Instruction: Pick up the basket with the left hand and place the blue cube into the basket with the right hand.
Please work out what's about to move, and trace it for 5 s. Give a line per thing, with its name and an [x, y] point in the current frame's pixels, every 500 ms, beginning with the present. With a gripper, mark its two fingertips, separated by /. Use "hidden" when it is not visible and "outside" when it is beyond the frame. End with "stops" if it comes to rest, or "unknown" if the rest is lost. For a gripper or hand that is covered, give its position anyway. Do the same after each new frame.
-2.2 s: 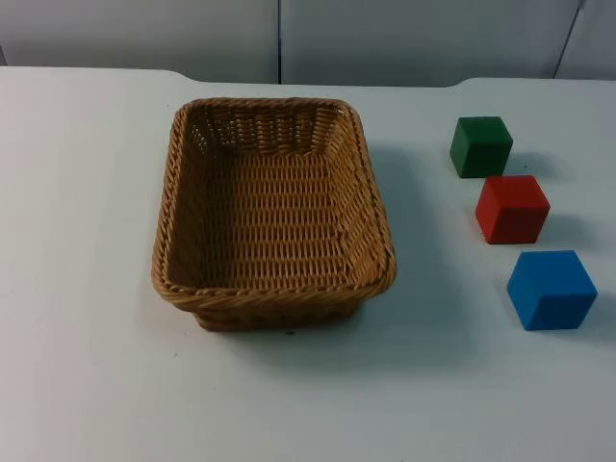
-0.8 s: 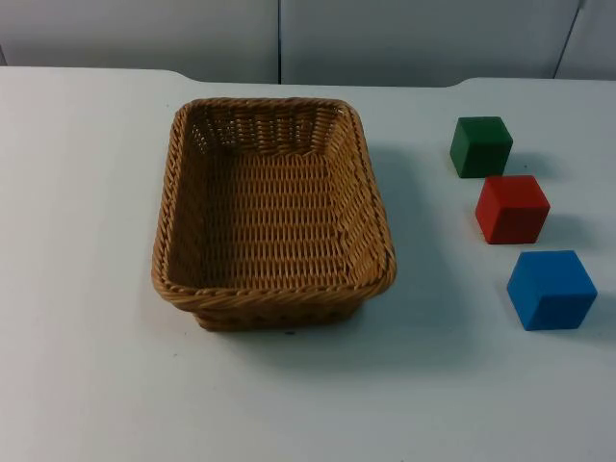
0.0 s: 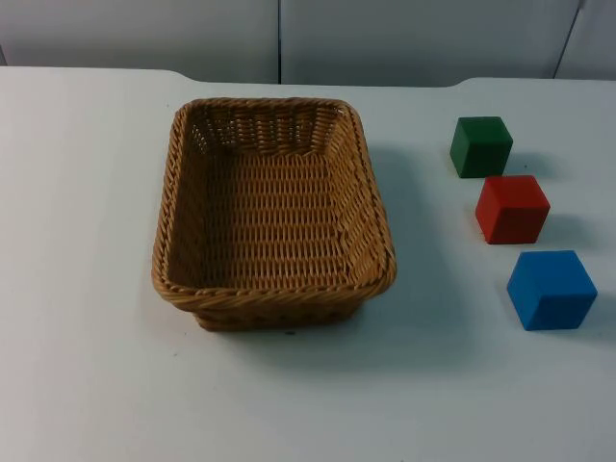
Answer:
brown wicker basket: [273, 213] [273, 213] [273, 213] [273, 213] [273, 213] [273, 213] [273, 213] [273, 213] [272, 218] [270, 224] [253, 221]
left gripper: outside outside outside [107, 25]/[16, 74] [210, 80]/[120, 114] [231, 122]/[143, 146] [232, 162]/[144, 177] [239, 182]/[154, 197] [229, 187]/[166, 199] [215, 191]/[178, 197] [186, 183]/[167, 185]

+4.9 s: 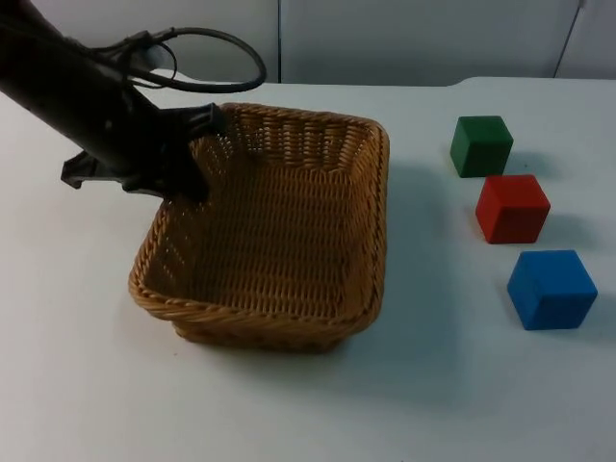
brown wicker basket: [269, 229] [190, 187] [157, 222] [167, 199] [153, 199] [152, 202] stops
left gripper: [204, 193]/[187, 195] [115, 142]/[89, 144] [72, 170]/[41, 172] [76, 155]/[43, 159] [65, 154]/[31, 157] stops
right gripper: outside outside outside outside outside outside outside [546, 243]/[614, 255] [506, 269]/[612, 280] [506, 274]/[599, 281] [506, 279]/[587, 282]

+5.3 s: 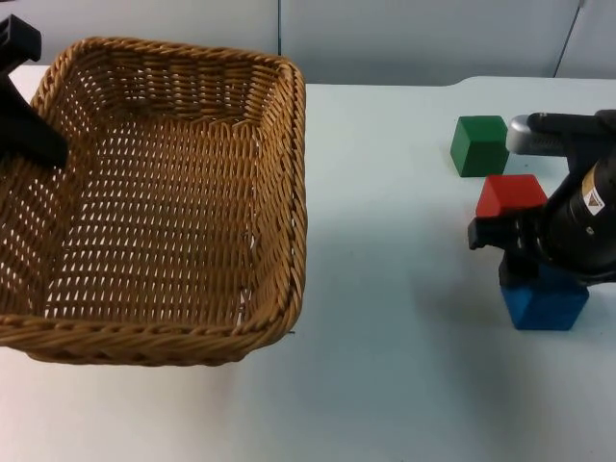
brown wicker basket: [148, 205] [147, 204] [146, 203] [145, 203] [146, 203] [147, 204] [148, 205] [148, 199] [154, 195] [175, 209] [181, 208]
blue cube: [544, 290] hidden hidden hidden [183, 134] [174, 180] [175, 189] [172, 186] [175, 185] [194, 200] [199, 200]
left gripper: [63, 159]/[29, 161] [62, 158]/[28, 160] [61, 158]/[27, 160] [61, 158]/[27, 160] [61, 158]/[27, 160] [62, 158]/[28, 160] [64, 159]/[30, 161] [64, 152]/[30, 155] [69, 150]/[36, 153] [97, 174]/[67, 177] [108, 175]/[80, 179]
right gripper: [506, 282]/[579, 282] outside outside outside [146, 143]/[215, 108] [138, 192]/[206, 156] [138, 202]/[208, 164] outside outside [411, 39]/[512, 10] [348, 211]/[474, 59]

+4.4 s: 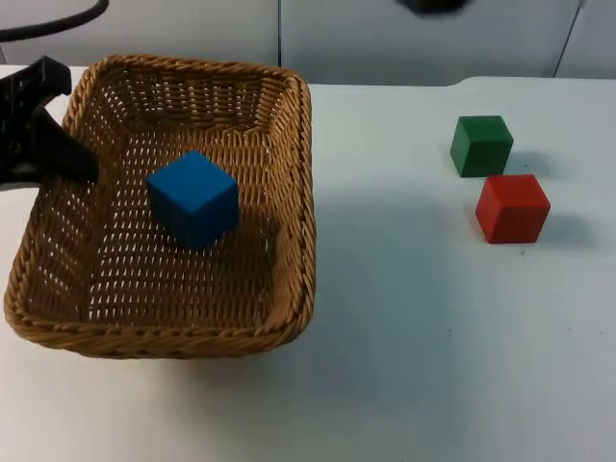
brown wicker basket: [173, 210] [180, 208] [183, 211] [184, 220] stops
blue cube: [192, 200] [198, 200] [201, 205] [204, 213] stops
left gripper: [94, 173]/[64, 177] [106, 175]/[78, 179] [114, 181]/[88, 185] [128, 173]/[87, 192] [131, 111]/[72, 142] outside outside outside outside outside outside
right gripper: [423, 5]/[520, 0] [360, 176]/[481, 49] [330, 266]/[466, 61] [338, 250]/[475, 40] [339, 246]/[475, 34] [341, 226]/[477, 7] [341, 197]/[479, 0] outside outside outside outside

